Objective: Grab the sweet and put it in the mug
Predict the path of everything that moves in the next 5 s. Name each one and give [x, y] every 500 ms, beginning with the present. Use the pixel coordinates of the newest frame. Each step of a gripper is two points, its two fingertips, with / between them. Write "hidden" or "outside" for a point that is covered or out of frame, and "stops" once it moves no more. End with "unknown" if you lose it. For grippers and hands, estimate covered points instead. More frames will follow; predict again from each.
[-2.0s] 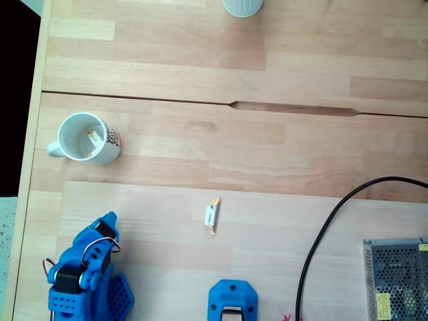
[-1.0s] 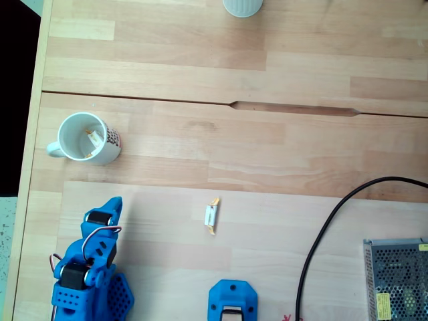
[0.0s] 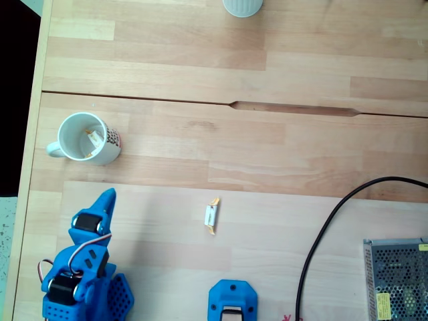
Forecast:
gripper: [115, 191]/[115, 191] [146, 208]/[146, 208] [174, 223]/[174, 223] [184, 224]/[184, 223] [178, 225]/[178, 225] [173, 228]/[172, 228] [196, 216]/[196, 216] [214, 203]/[214, 202] [236, 190]/[236, 189] [224, 200]/[224, 200] [206, 214]/[207, 214]

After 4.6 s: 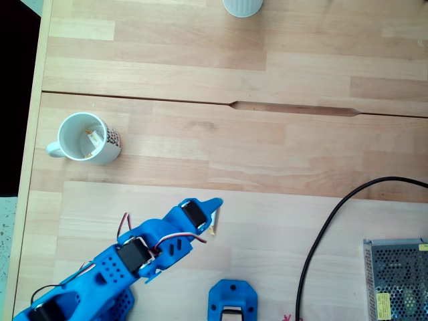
gripper: [219, 204]/[219, 204] [204, 216]/[205, 216] [203, 218]/[204, 217] [216, 228]/[217, 228] [217, 229]/[217, 229] [218, 230]/[218, 230] [215, 229]/[216, 229] [214, 227]/[215, 227] [214, 226]/[215, 226] [214, 226]/[215, 226] [222, 223]/[229, 223]

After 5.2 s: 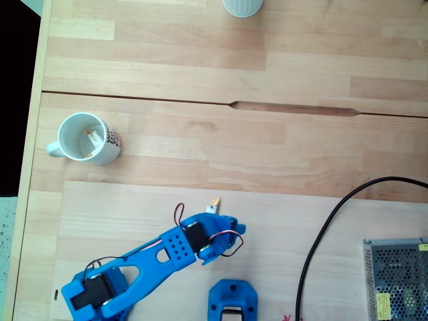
gripper: [221, 224]/[237, 225] [210, 229]/[232, 230] [217, 225]/[240, 227] [224, 222]/[246, 223] [221, 223]/[244, 224] [218, 221]/[241, 222] [204, 220]/[226, 220] [204, 220]/[226, 220] [205, 219]/[226, 218] [210, 215]/[230, 214] [206, 218]/[219, 217]

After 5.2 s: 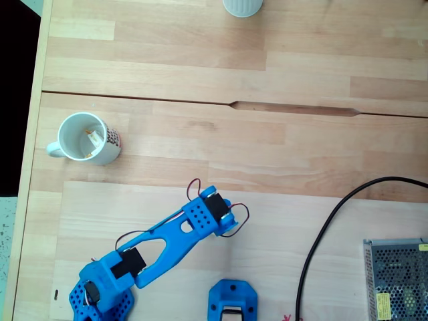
white and gold wrapped sweet: hidden hidden hidden hidden hidden hidden hidden [209, 200] [180, 170] [139, 145] [107, 138]
gripper: [203, 220]/[221, 219] [203, 220]/[213, 220] [203, 220]/[210, 220] [203, 220]/[207, 220] [203, 220]/[207, 220] [203, 220]/[207, 220] [208, 216]/[213, 216] [206, 204]/[211, 203] [180, 177]/[184, 176] [142, 153]/[146, 150] [105, 144]/[107, 140]

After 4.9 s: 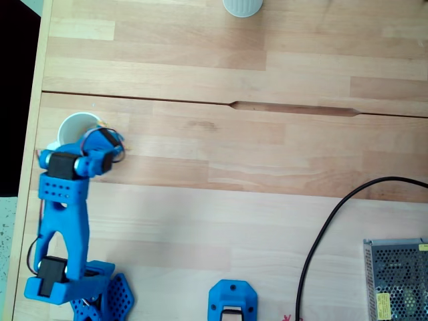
white and gold wrapped sweet: [111, 137] [92, 143] [83, 144] [80, 140] [80, 140] [81, 141] [86, 143] stops
gripper: [114, 145]/[116, 141] [84, 152]/[86, 148] [86, 157]/[88, 153] [82, 148]/[84, 145] [82, 148]/[84, 145] [83, 148]/[85, 144] [83, 148]/[92, 129] [80, 144]/[88, 125] [63, 131]/[70, 111] [31, 128]/[34, 111] [19, 141]/[21, 127]

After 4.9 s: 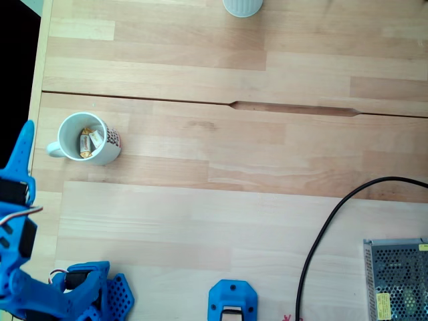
gripper: [22, 137]/[24, 122] [10, 157]/[11, 146] [6, 166]/[7, 156] [30, 156]/[33, 141] [57, 162]/[63, 143] [85, 200]/[95, 181] [90, 214]/[100, 196] [90, 213]/[100, 194] [87, 211]/[96, 192] [94, 235]/[104, 216] [101, 218]/[109, 201]

